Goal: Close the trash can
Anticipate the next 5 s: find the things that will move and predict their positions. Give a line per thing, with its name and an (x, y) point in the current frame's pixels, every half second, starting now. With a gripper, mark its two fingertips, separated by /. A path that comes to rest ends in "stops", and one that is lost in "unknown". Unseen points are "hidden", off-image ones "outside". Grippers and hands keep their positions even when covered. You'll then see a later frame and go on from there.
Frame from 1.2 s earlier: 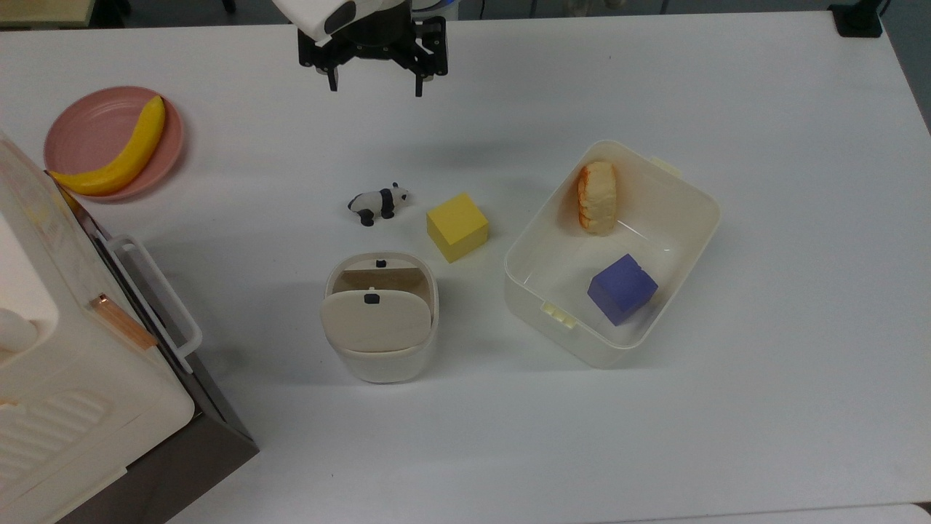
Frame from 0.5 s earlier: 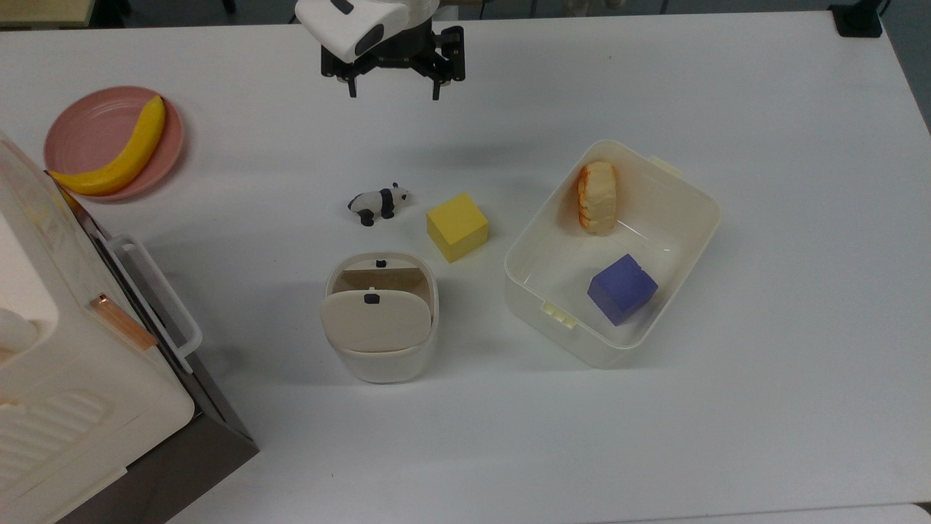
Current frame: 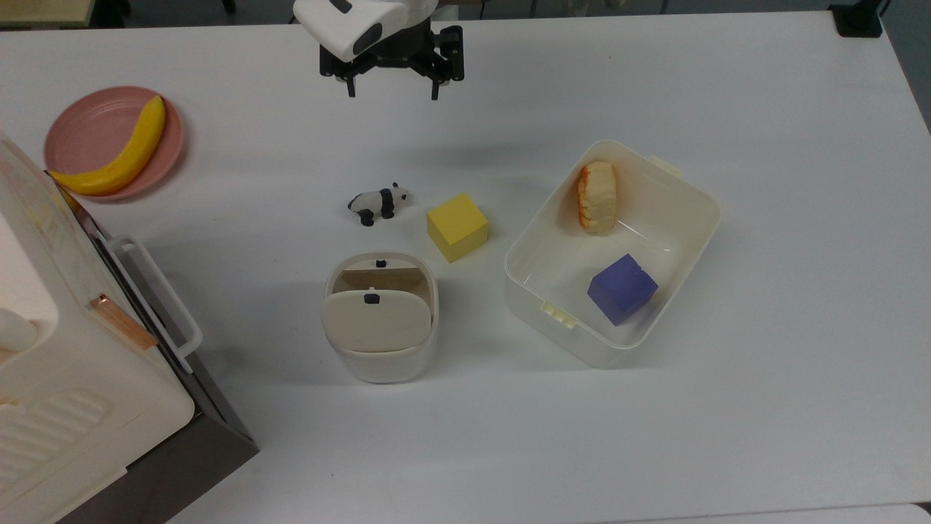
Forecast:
white trash can lid: (377, 320) (377, 320) (377, 320) (377, 320) (377, 320) (377, 317) (378, 306) (380, 301) (379, 300) (377, 305) (375, 317)
gripper: (357, 92)/(432, 94) (359, 94)/(428, 94) (401, 105)/(416, 104) (416, 184)/(417, 184) (374, 282)/(375, 282) (334, 319)/(335, 319) (357, 296)/(358, 296) (371, 267)/(371, 267) (378, 271)/(378, 271) (388, 221)/(389, 221) (390, 219)/(391, 219)

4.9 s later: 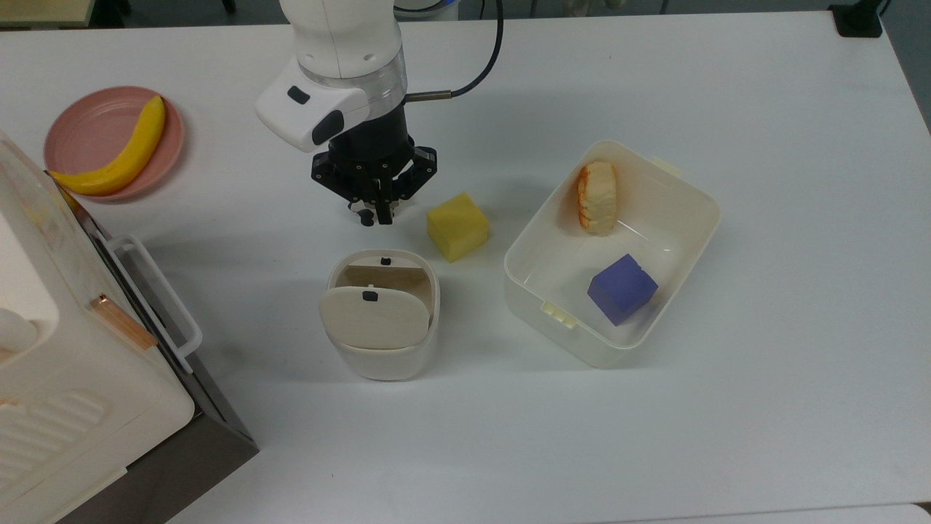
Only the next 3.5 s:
white trash can lid: (375, 317) (375, 317) (375, 317) (376, 313) (379, 301) stops
gripper: (388, 219)/(388, 219) (393, 232)/(394, 232) (358, 298)/(359, 298) (373, 326)/(374, 327) (385, 303)/(386, 303) (405, 295)/(406, 295) (406, 268)/(411, 268) (381, 135)/(449, 133)

